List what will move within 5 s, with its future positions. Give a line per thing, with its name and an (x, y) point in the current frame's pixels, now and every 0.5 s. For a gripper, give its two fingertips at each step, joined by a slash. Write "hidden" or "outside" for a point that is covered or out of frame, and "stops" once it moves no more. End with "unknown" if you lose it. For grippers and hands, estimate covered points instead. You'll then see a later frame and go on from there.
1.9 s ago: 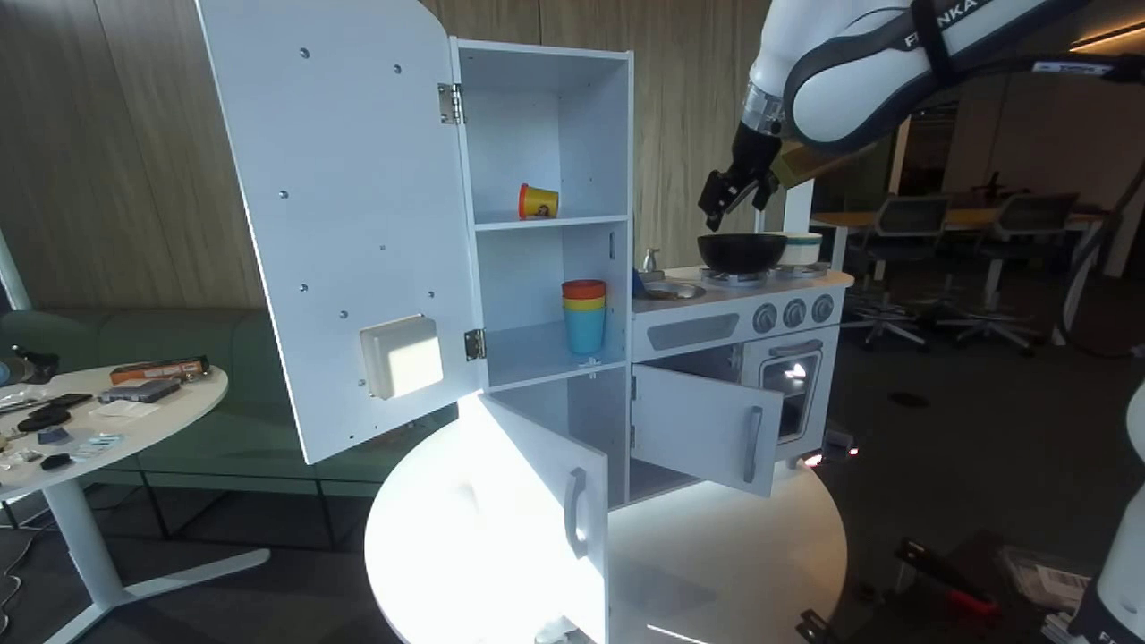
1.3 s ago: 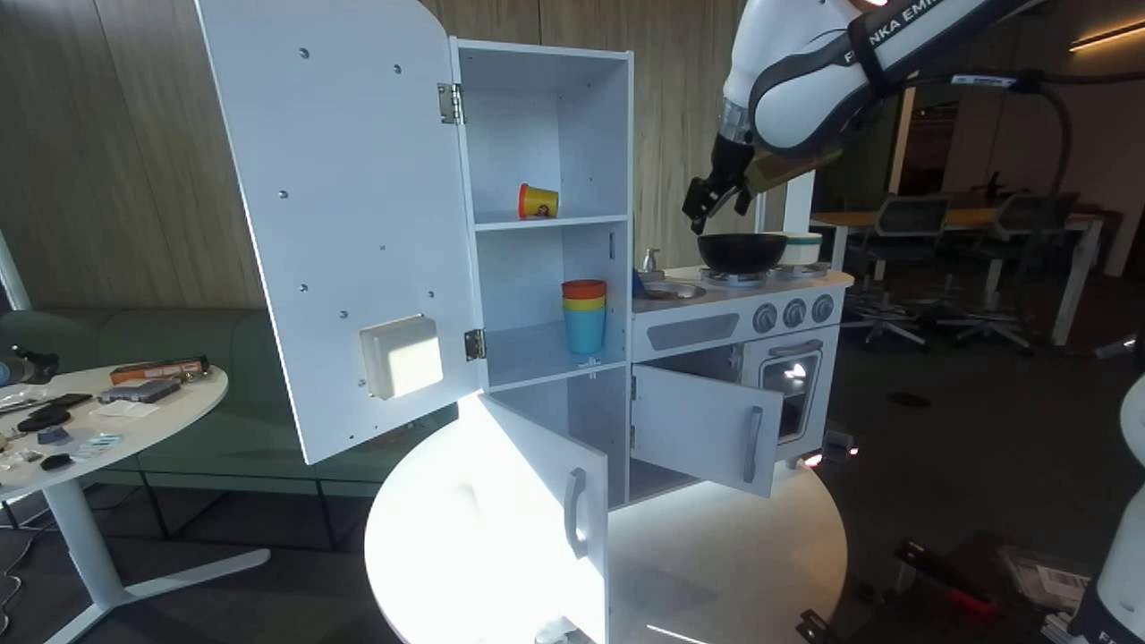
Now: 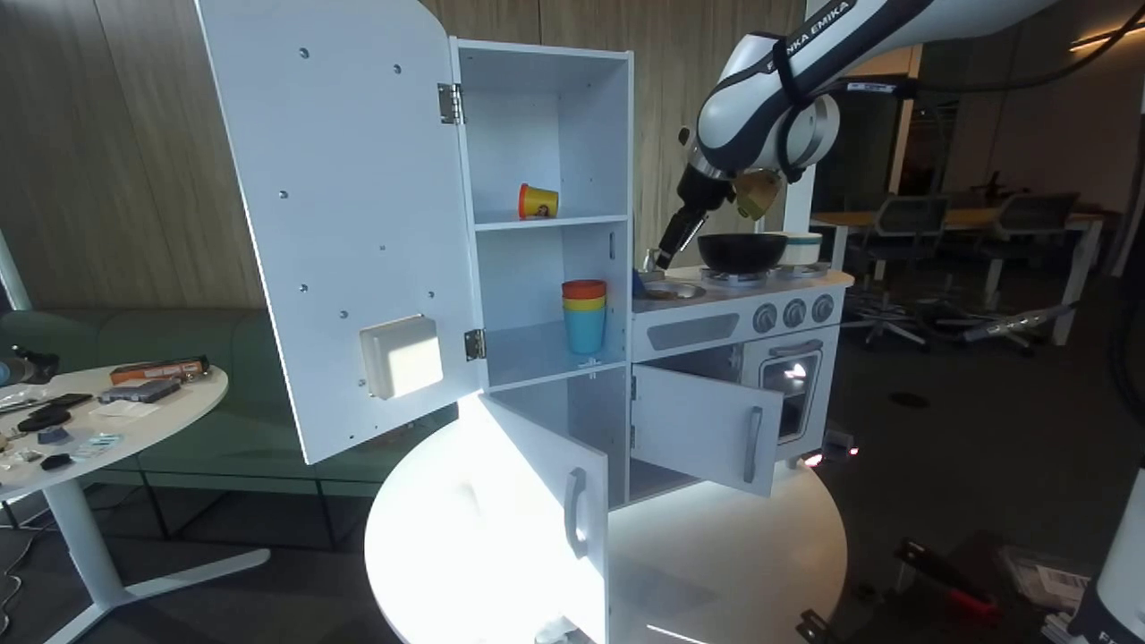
blue sponge: (633, 283) (633, 283) (633, 283) (634, 283) (637, 284) (641, 286) (643, 286) (644, 285) (646, 269) (669, 245) (682, 222)
gripper: (679, 247)/(663, 267) (676, 250)/(673, 272) (655, 253)/(654, 275) (636, 260)/(635, 281) (623, 262)/(622, 283) (624, 270)/(622, 289) (630, 278)/(626, 293) (628, 284)/(625, 293) (636, 274)/(633, 278) (662, 250)/(658, 253) (692, 232)/(688, 235)

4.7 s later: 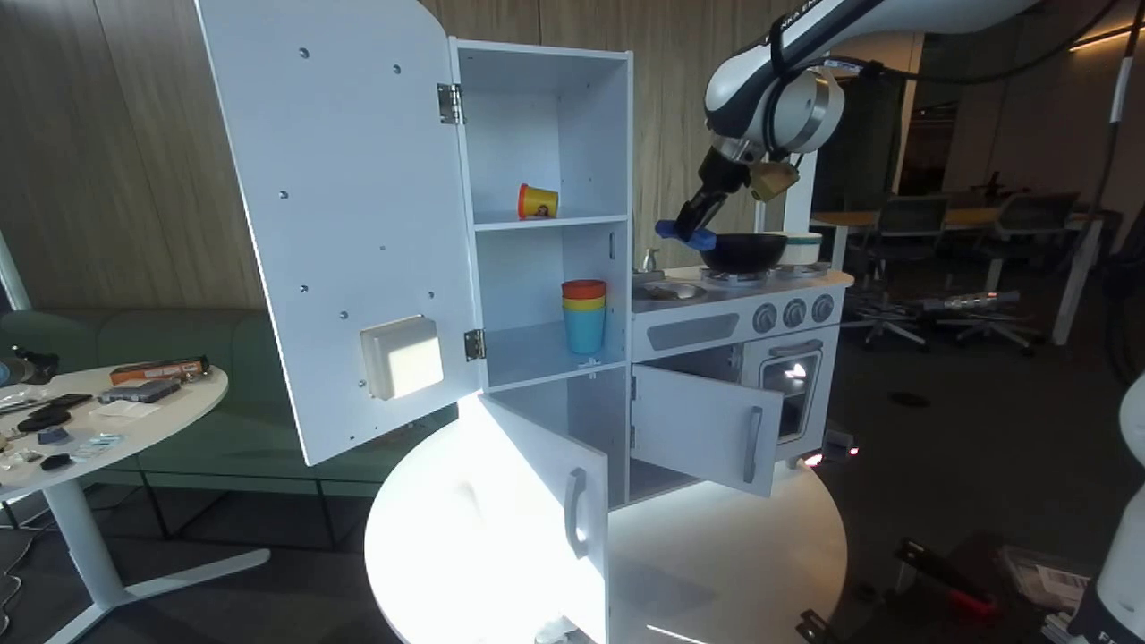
blue sponge: (685, 234) (679, 211) (678, 219) (625, 217) (564, 214) (543, 201) (540, 186) (549, 185) (550, 187) (546, 192) (527, 198)
gripper: (685, 242)/(682, 245) (677, 220)/(673, 222) (684, 230)/(680, 232) (619, 230)/(617, 233) (557, 228)/(554, 233) (536, 220)/(533, 225) (539, 193)/(536, 198) (546, 198)/(543, 203) (545, 202)/(543, 205) (546, 201)/(541, 214) (525, 175)/(516, 210)

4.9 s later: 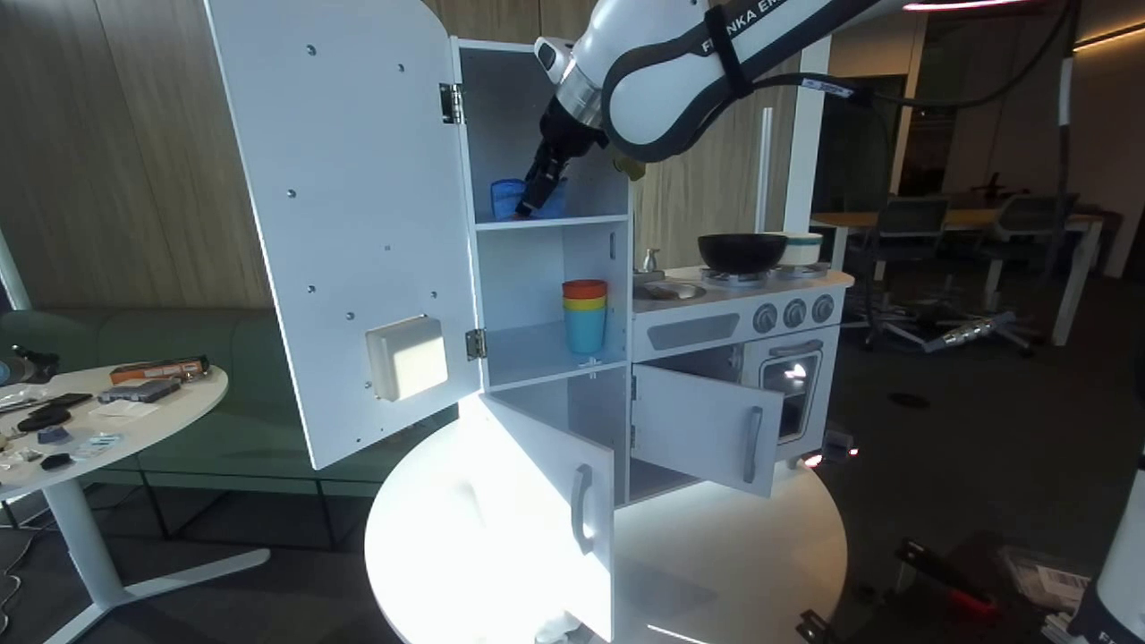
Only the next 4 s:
blue sponge: (528, 199) (525, 195) (540, 195) (540, 195) (544, 198) (552, 207) stops
gripper: (530, 181)/(522, 211) (531, 154)/(521, 194) (564, 150)/(555, 192) (566, 149)/(555, 191) (567, 133)/(553, 176) (579, 156)/(563, 196) (582, 143)/(564, 184) (574, 126)/(553, 166) (580, 108)/(547, 139)

